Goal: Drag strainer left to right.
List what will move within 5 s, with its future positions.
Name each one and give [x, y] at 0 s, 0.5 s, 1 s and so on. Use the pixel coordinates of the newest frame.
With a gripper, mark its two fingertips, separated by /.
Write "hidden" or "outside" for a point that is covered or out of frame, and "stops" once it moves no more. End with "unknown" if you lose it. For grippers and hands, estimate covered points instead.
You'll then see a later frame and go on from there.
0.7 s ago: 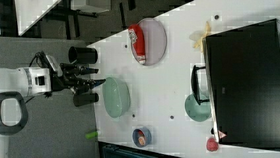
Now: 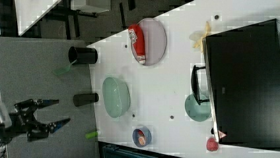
green oval strainer: [116, 97] [116, 97] [116, 97] [117, 97] [118, 97] [120, 97] [124, 97] [131, 96] [139, 94] [147, 93] [154, 93]
black robot gripper: [59, 101]/[70, 119] [85, 98]/[91, 116] [99, 96]/[103, 112] [107, 94]/[110, 109] [116, 91]/[119, 106] [123, 89]/[125, 106] [128, 89]/[129, 106] [135, 88]/[137, 105] [145, 85]/[146, 104] [155, 83]/[156, 102] [164, 81]/[165, 101]

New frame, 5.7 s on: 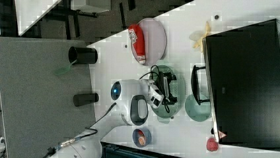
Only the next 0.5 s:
black robot gripper: [176, 78]/[177, 100] [149, 76]/[154, 96]

